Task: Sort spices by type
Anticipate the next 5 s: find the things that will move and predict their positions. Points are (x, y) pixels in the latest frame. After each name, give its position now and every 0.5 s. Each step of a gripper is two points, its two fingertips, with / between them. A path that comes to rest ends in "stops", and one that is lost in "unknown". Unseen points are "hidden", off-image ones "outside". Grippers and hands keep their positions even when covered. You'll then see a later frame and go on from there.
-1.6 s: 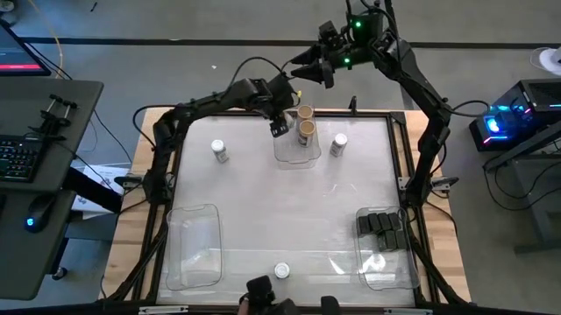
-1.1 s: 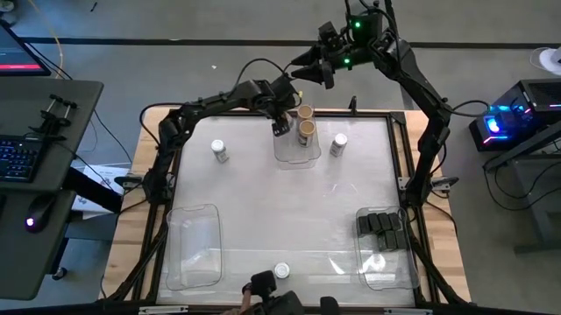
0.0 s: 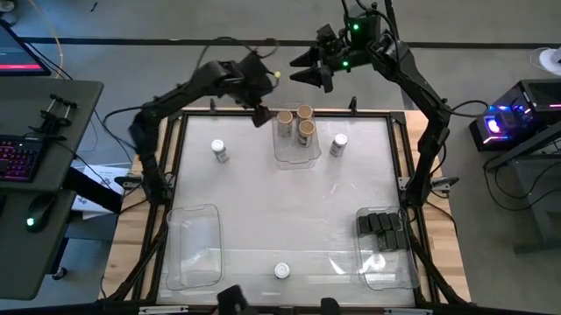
robot's left gripper: (261, 103)/(269, 117) (241, 131)/(249, 141) (208, 139)/(220, 149) (211, 136)/(221, 146) (227, 130)/(239, 137) (243, 130)/(252, 137) (247, 128)/(247, 128) (243, 130)/(243, 130) stops
robot's right gripper: (290, 77)/(290, 66) (305, 102)/(307, 91) (281, 120)/(286, 111) (271, 142)/(274, 132) (317, 131)/(323, 118) (308, 123)/(308, 122) (282, 113)/(282, 113) (280, 122)/(280, 122) (287, 116)/(287, 116) (286, 107)/(286, 107) (301, 130)/(301, 130)

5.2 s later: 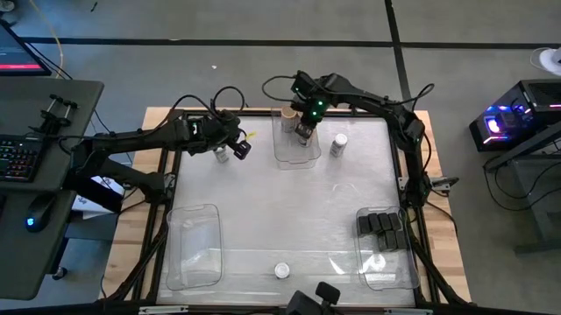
robot's left gripper: (240, 131)/(240, 131) (237, 128)/(237, 128) (238, 129)/(238, 129) (239, 130)/(239, 130) (238, 130)/(239, 130) (238, 129)/(238, 129) (239, 130)/(239, 130) (237, 135)/(237, 135) (237, 132)/(237, 132) (236, 133)/(236, 133) (218, 132)/(221, 135)
robot's right gripper: (304, 128)/(304, 128) (308, 126)/(308, 126) (310, 121)/(310, 121) (305, 130)/(305, 130) (305, 138)/(305, 138) (307, 133)/(307, 133) (307, 135)/(307, 135) (314, 126)/(314, 126) (349, 132)/(349, 132) (339, 132)/(345, 128) (332, 129)/(340, 124)

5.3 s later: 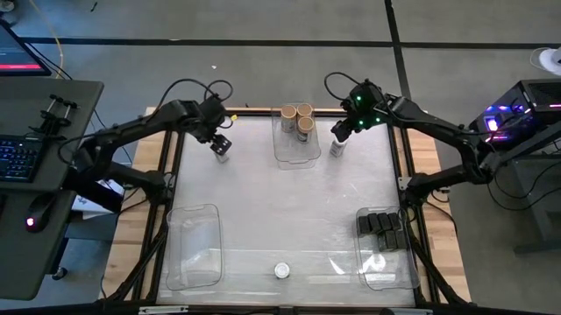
white-capped spice bottle: (220, 151) (220, 151) (225, 154) (231, 156) (225, 192) (212, 214) (206, 213) (205, 215) hidden hidden hidden
robot's left gripper: (211, 137)/(220, 144) (213, 141)/(225, 150) (214, 146)/(224, 155) (221, 149)/(227, 154) (219, 178)/(223, 185) (194, 205)/(197, 215) (201, 206)/(201, 217) (210, 206)/(211, 216) (192, 213)/(190, 224) (192, 216)/(189, 227) (191, 211)/(188, 226)
robot's right gripper: (331, 131)/(338, 126) (331, 131)/(338, 126) (331, 131)/(339, 126) (331, 130)/(338, 126) (327, 128)/(334, 123) (314, 150)/(319, 146) (303, 160)/(309, 157) stops

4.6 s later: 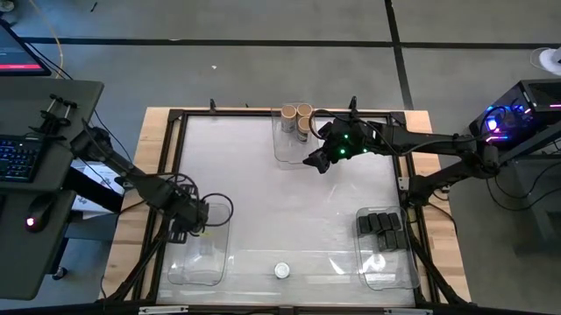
robot's left gripper: (191, 215)/(189, 225) (190, 210)/(187, 226) (191, 203)/(189, 220) (220, 206)/(216, 223) (224, 180)/(229, 195) (217, 165)/(221, 182) (217, 169)/(220, 187) (216, 166)/(220, 183) (216, 166)/(220, 183) (214, 167)/(219, 183) (210, 166)/(215, 184)
robot's right gripper: (303, 162)/(308, 157) (303, 162)/(308, 157) (303, 165)/(308, 159) (308, 216)/(308, 207) (298, 250)/(296, 244) (280, 272)/(280, 272) (285, 273)/(285, 273) (283, 274)/(283, 273) (271, 243)/(271, 243) (254, 198)/(254, 198) (242, 185)/(242, 185)

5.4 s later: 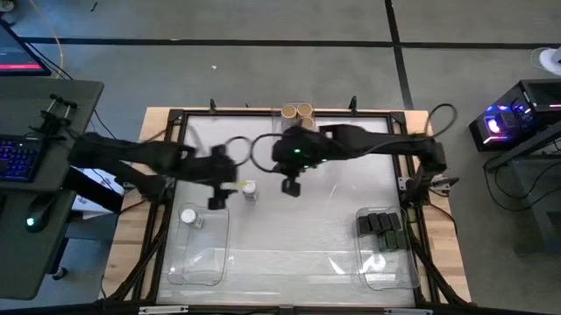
white-capped spice bottle: (250, 191) (250, 191) (250, 191) (246, 191) (220, 203) hidden hidden hidden hidden hidden hidden
robot's left gripper: (236, 171)/(236, 189) (252, 182)/(249, 198) (253, 179)/(250, 194) (252, 186)/(250, 194) (220, 193)/(218, 203) (199, 219)/(196, 230) (206, 214)/(203, 223) (203, 209)/(200, 218) (203, 207)/(201, 219) (203, 206)/(203, 218) (198, 205)/(197, 220)
robot's right gripper: (271, 172)/(271, 172) (298, 188)/(298, 188) (303, 199)/(303, 199) (303, 199)/(303, 199) (302, 194)/(302, 194) (292, 204)/(292, 204) (287, 206)/(287, 206) stops

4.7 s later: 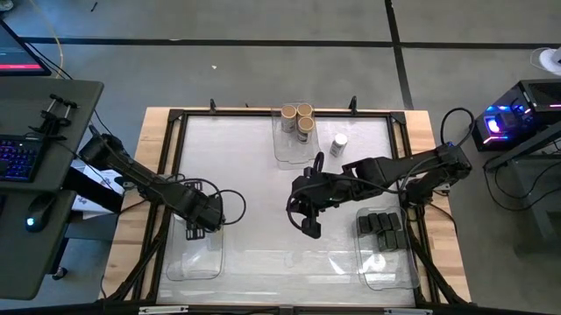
robot's left gripper: (198, 206)/(199, 219) (199, 205)/(197, 220) (199, 205)/(197, 221) (178, 237)/(178, 237) (185, 228)/(185, 228) (186, 224)/(186, 224) (182, 229)/(182, 229) (194, 216)/(194, 216) (227, 179)/(227, 179) (240, 150)/(240, 150) (248, 142)/(248, 142)
robot's right gripper: (287, 210)/(287, 210) (287, 210)/(287, 210) (287, 209)/(287, 209) (288, 210)/(288, 210) (288, 210)/(288, 210) (288, 210)/(288, 210) (288, 212)/(288, 212) (283, 179)/(283, 179) (318, 134)/(318, 134) (344, 137)/(344, 137) (340, 135)/(340, 135)

